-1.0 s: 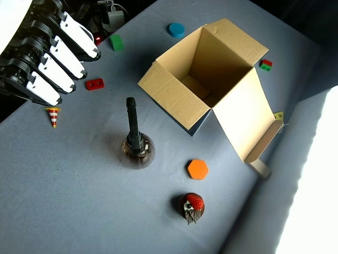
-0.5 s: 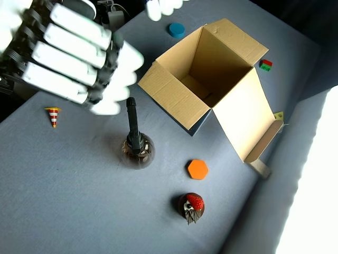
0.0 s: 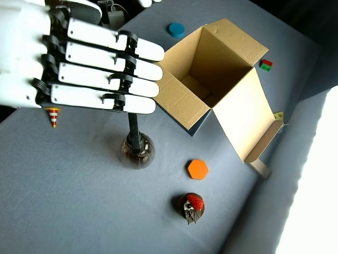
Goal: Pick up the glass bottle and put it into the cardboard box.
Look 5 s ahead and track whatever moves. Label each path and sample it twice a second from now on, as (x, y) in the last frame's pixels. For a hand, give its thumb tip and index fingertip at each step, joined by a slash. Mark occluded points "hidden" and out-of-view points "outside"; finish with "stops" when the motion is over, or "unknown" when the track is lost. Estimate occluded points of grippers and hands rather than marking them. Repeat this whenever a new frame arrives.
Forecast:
left white robot hand: (98, 15)/(162, 53) (80, 36)/(158, 72) (72, 79)/(158, 83) (79, 114)/(174, 117) (87, 132)/(168, 135) (109, 136)/(181, 138) (120, 138)/(188, 141) (122, 139)/(187, 141) (123, 139)/(188, 141) (123, 140)/(179, 143) (121, 142)/(164, 146)
right white robot hand: (95, 0)/(146, 5) (83, 0)/(137, 16) (82, 14)/(136, 34) (80, 36)/(132, 54) (91, 44)/(138, 58) (92, 52)/(139, 68) (102, 57)/(144, 71) (112, 59)/(152, 69) (116, 60)/(156, 68) (115, 60)/(155, 68) (112, 60)/(152, 69)

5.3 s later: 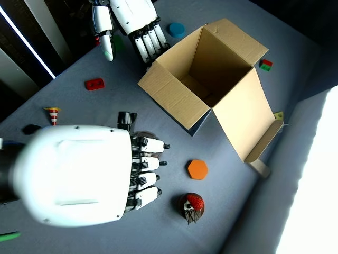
glass spray bottle with black nozzle: (138, 141) (136, 122) (147, 81) (169, 65) (192, 57) (205, 55) (201, 63) (201, 64) (204, 70) (207, 76) (210, 81)
left white robot hand: (120, 144)/(155, 147) (106, 126)/(155, 128) (107, 65)/(152, 61) (140, 43)/(176, 39) (180, 34)/(209, 32) (202, 33)/(226, 32) (193, 42)/(217, 40) (188, 37)/(220, 33) (154, 34)/(197, 40) (119, 32)/(173, 47) (84, 29)/(149, 55)
right white robot hand: (110, 60)/(150, 69) (107, 61)/(147, 72) (105, 61)/(146, 72) (104, 62)/(146, 73) (103, 62)/(146, 73) (102, 62)/(145, 74) (101, 62)/(144, 74) (101, 62)/(144, 75) (97, 51)/(141, 66) (92, 40)/(139, 58) (87, 29)/(136, 49)

